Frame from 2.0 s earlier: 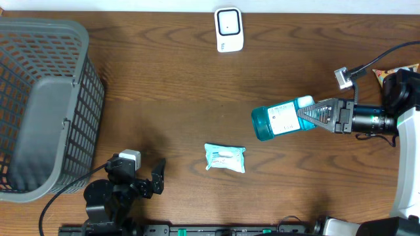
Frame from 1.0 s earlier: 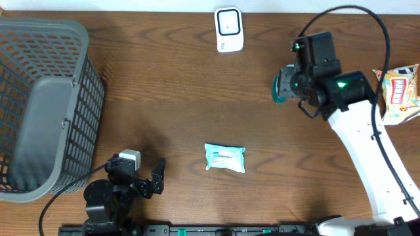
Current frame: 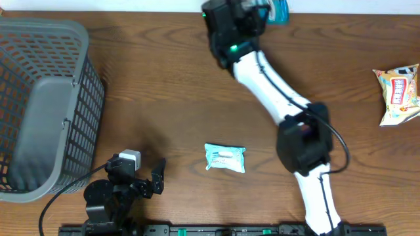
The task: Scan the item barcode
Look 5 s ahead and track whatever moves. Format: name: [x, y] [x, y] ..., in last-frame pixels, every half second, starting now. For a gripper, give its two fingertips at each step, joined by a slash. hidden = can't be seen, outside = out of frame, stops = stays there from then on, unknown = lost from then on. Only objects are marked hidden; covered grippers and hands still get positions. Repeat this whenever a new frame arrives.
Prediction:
teal mouthwash bottle: [270, 11] [248, 22] [235, 24] [237, 16] [284, 22] [366, 51] [397, 81] [403, 88] stops
yellow snack bag: [400, 94] [400, 94] [400, 94] [400, 94] [400, 94] [402, 95] [410, 110] stops
robot's right gripper: [257, 7]/[265, 5] [237, 31]/[239, 27] [223, 29]/[225, 25] [218, 24]/[221, 20] [271, 16]/[275, 13] [357, 49]/[362, 47] [394, 54]/[407, 63] [401, 23]/[414, 44] outside [220, 85]/[255, 66] [216, 145]/[245, 133]

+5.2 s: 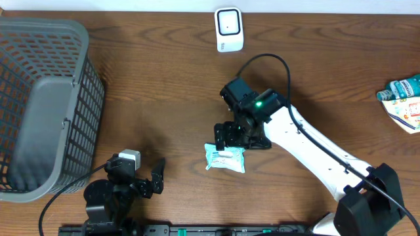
light teal wipes packet: [225, 158] [225, 158] [225, 158] [227, 158] [237, 158] [246, 158] [248, 160] [252, 142] [253, 130] [253, 130] [245, 132]
robot's right gripper: [218, 145]/[250, 146] [249, 137]/[280, 145] [238, 153]/[258, 162] [232, 152]/[246, 161] [236, 158]/[236, 158] [256, 163]/[256, 163] [253, 165]/[253, 165] [269, 137]/[273, 141] [232, 137]/[255, 125] [231, 143]/[252, 126] [241, 137]/[250, 130]

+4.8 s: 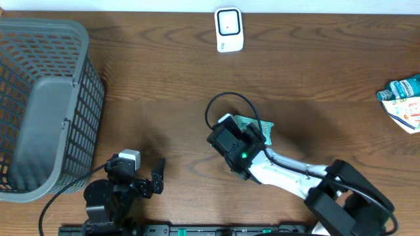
light teal wipes packet: [253, 130] [233, 136] [215, 140] [214, 138] [240, 132] [224, 120] [219, 117] [219, 116] [217, 119] [217, 127] [231, 100]
robot's right gripper: [234, 140]/[252, 127] [247, 133]/[247, 133] [210, 138]/[210, 138] [222, 130]/[222, 130] [249, 124]/[249, 124] [264, 126]/[264, 126] [220, 109]/[242, 105] [203, 111]/[217, 107] [220, 115]/[220, 115] [209, 131]/[209, 131] [212, 126]/[212, 126]

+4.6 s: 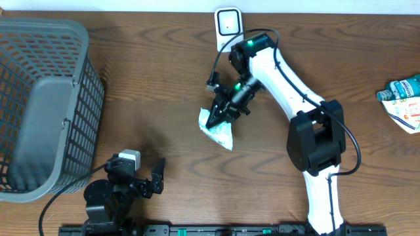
light teal wipes packet: [217, 128] [234, 93] [252, 58] hidden hidden hidden [375, 91] stops
robot's right gripper: [209, 127]/[209, 127] [221, 126]/[221, 126] [249, 67]/[249, 67] [232, 3]/[232, 3] [224, 11]/[224, 11] [319, 8]/[319, 8] [375, 80]/[388, 84] [364, 36]/[403, 52] [343, 96]/[386, 104] [347, 156]/[401, 154] [325, 180]/[371, 174]

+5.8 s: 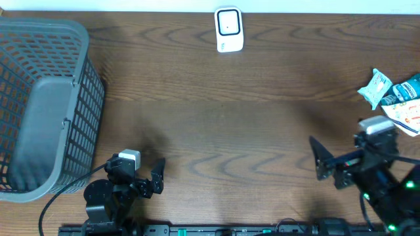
robot's left gripper: [132, 153]/[163, 160] [132, 153]/[163, 160] [132, 153]/[163, 160] [132, 153]/[163, 160] [132, 153]/[163, 160] [132, 153]/[163, 160] [132, 153]/[163, 160] [130, 153]/[162, 160] [129, 137]/[163, 147] [116, 123]/[154, 132] [125, 127]/[160, 134]
robot's right gripper: [310, 135]/[354, 119] [298, 134]/[340, 118] [301, 131]/[341, 123] [309, 132]/[346, 134] stops

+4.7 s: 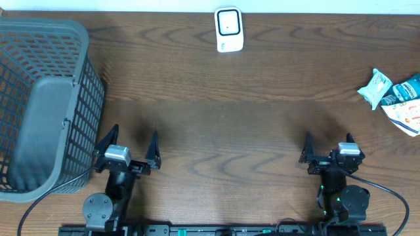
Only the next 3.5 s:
robot's left gripper: [118, 124]/[155, 132] [127, 132]/[161, 138] [126, 132]/[160, 137] [123, 132]/[158, 137] [122, 132]/[156, 136] [116, 133]/[150, 134] stops

